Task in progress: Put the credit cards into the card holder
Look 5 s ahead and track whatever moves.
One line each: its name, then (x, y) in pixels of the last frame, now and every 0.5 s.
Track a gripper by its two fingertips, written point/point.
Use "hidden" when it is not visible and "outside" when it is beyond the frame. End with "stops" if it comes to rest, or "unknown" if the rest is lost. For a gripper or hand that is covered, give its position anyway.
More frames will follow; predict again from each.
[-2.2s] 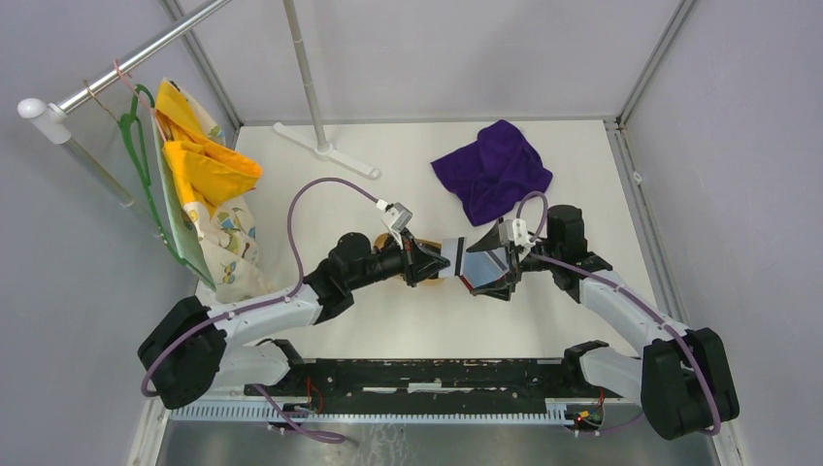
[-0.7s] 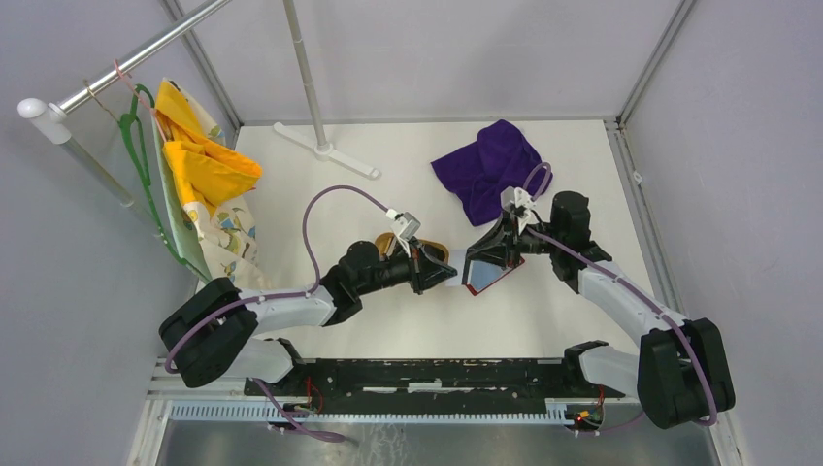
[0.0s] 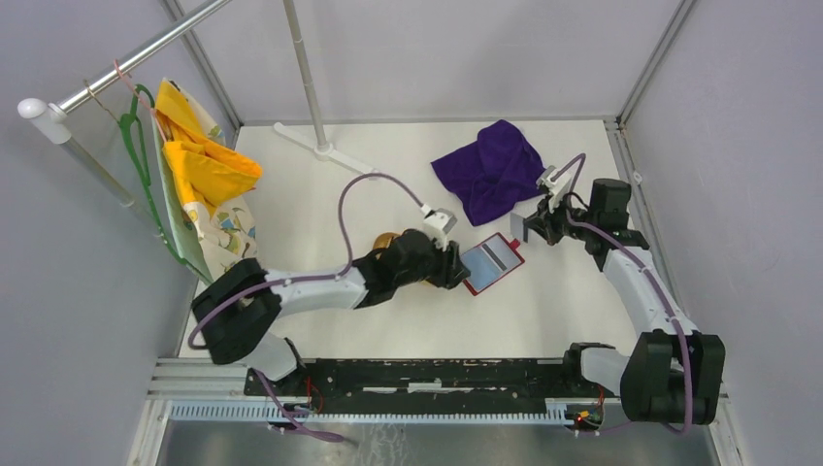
silver card with black stripe: (518, 227) (530, 227) (534, 227) (533, 234) (532, 237) (531, 237) (528, 237) (509, 252) (510, 248) (511, 253) (511, 262)
red card holder: (491, 264) (489, 264) (496, 274) (506, 284) (512, 289) (514, 283) (505, 272) stops
robot's left gripper: (456, 264)/(469, 270) (471, 240)/(477, 242) (489, 257)/(493, 259) (480, 269)/(485, 273) (526, 306)/(529, 309) (525, 322)/(528, 325) (488, 294)/(491, 296) (466, 284)/(475, 290) (462, 272)/(476, 277) stops
robot's right gripper: (525, 221)/(525, 221) (544, 220)/(544, 220) (540, 222)/(540, 222) (539, 230)/(539, 230) (539, 230)/(539, 230) (540, 230)/(540, 230) (536, 230)/(536, 230) (516, 244)/(516, 244) (519, 238)/(519, 238) (518, 246)/(518, 246) (520, 254)/(520, 254)

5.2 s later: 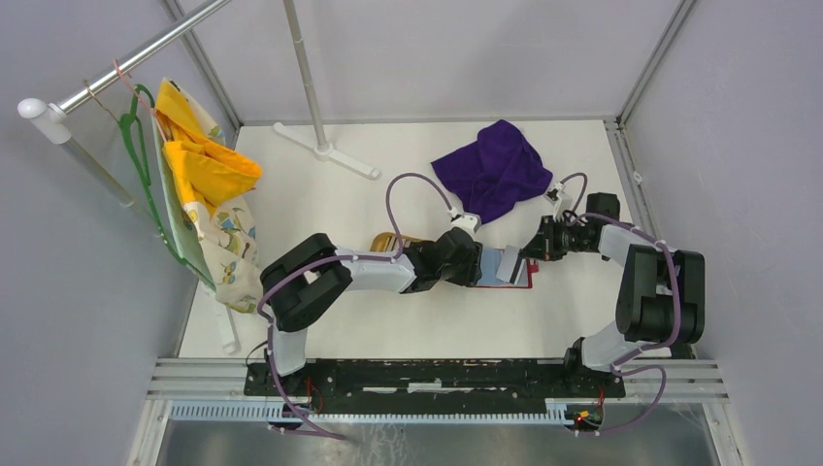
silver card with black stripe: (511, 265) (508, 269) (505, 270) (503, 272) (502, 272) hidden hidden hidden hidden (503, 273) (492, 269)
robot's left gripper: (465, 269)/(479, 273) (467, 269)/(474, 271) (469, 268)/(476, 270) (471, 267)/(478, 269) (469, 269)/(477, 272) (506, 283)/(513, 286) (517, 281)/(525, 284) (508, 272)/(517, 276) (501, 271)/(512, 276) (494, 265)/(504, 271) (464, 240)/(466, 241)
robot's right gripper: (520, 253)/(520, 253) (517, 258)/(517, 258) (515, 260)/(515, 260) (510, 260)/(510, 260) (507, 260)/(507, 260) (506, 260)/(507, 260) (505, 260)/(506, 260) (504, 260)/(507, 260) (506, 258)/(512, 257) (513, 242)/(518, 238) (510, 256)/(511, 255)

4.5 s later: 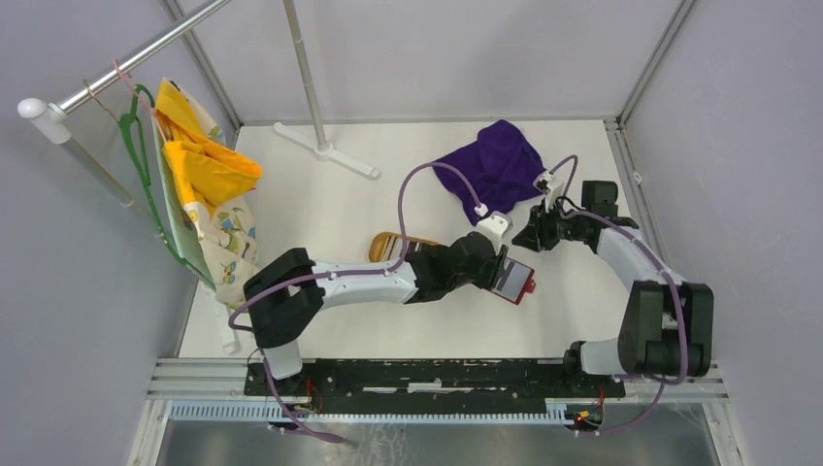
robot's left gripper: (492, 264)/(502, 269) (464, 242)/(466, 242) (470, 249)/(473, 250) (472, 290)/(474, 291) (452, 274)/(468, 283) (465, 292)/(476, 296) (478, 283)/(489, 285) stops
robot's right gripper: (513, 240)/(518, 236) (510, 257)/(510, 255) (507, 262)/(507, 261) (511, 272)/(511, 269) (510, 281)/(510, 279) (504, 284)/(504, 282) stops

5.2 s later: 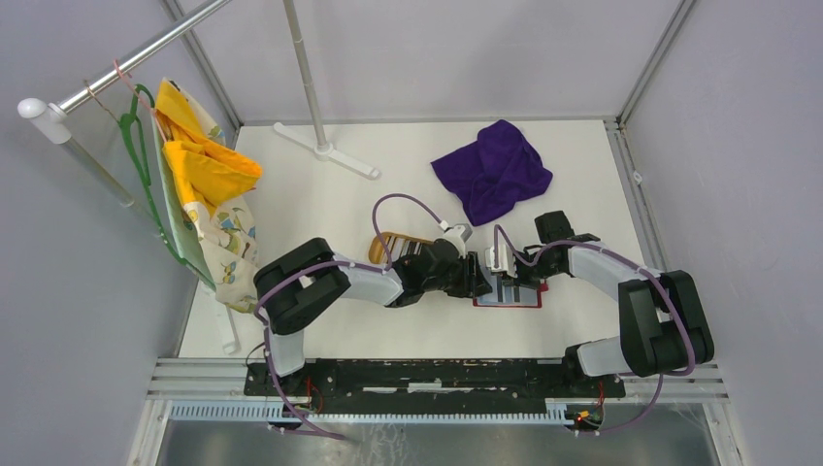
robot's left gripper: (479, 287)/(491, 289) (482, 286)/(493, 288) (477, 284)/(489, 286) (484, 278)/(495, 280) (483, 278)/(496, 280) (481, 281)/(494, 283) (481, 281)/(494, 283) (481, 282)/(495, 284) (482, 283)/(497, 285) (487, 284)/(501, 286) (495, 282)/(509, 284)

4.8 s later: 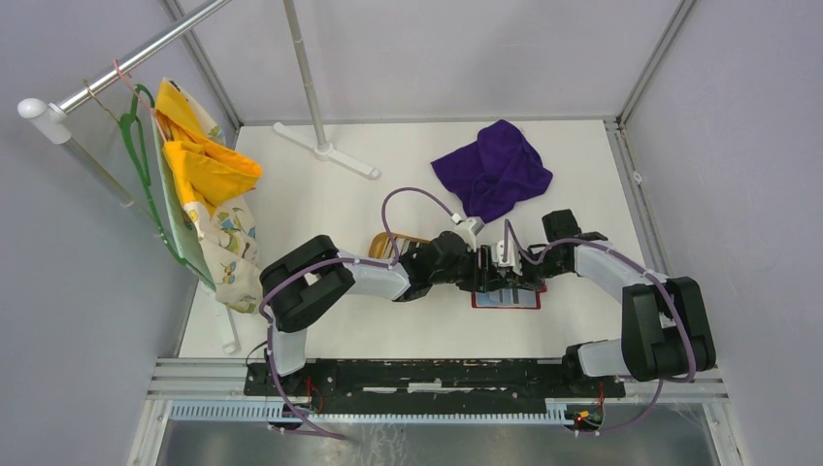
robot's left gripper: (493, 282)/(507, 285) (503, 282)/(517, 284) (520, 294)/(532, 298) (457, 247)/(482, 258) (411, 252)/(434, 259) (405, 252)/(427, 259) (379, 238)/(404, 241) (380, 240)/(406, 244) (379, 249)/(406, 253) (391, 256)/(411, 259) (409, 256)/(424, 258)
robot's right gripper: (504, 285)/(504, 281) (520, 263)/(522, 256) (524, 252)/(527, 245) (513, 267)/(514, 258) stops

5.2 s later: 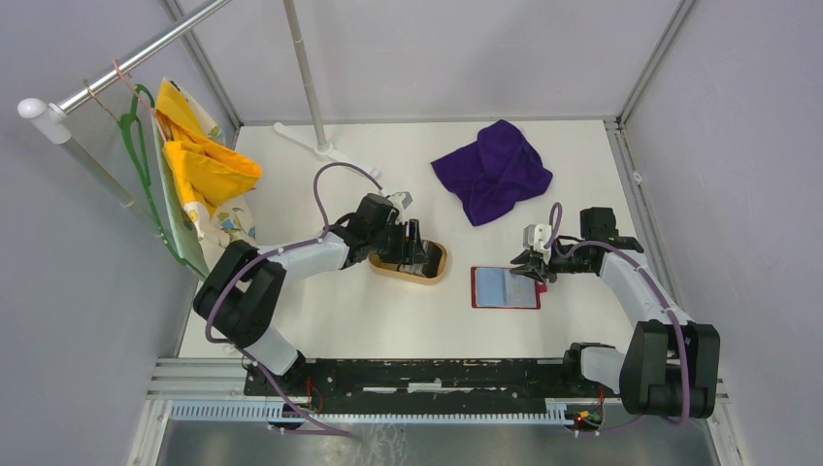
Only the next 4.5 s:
gold card with black stripe: hidden hidden hidden (397, 254) (397, 253) (395, 252) (392, 251) (384, 242) (399, 242) (442, 266)
robot's left gripper: (410, 259)/(428, 260) (411, 261)/(428, 261) (406, 259)/(420, 258) (402, 256)/(412, 254) (399, 256)/(401, 255) (395, 255)/(401, 254) (391, 254)/(395, 254) (381, 245)/(381, 245) (394, 242)/(394, 242) (452, 276)/(452, 276)

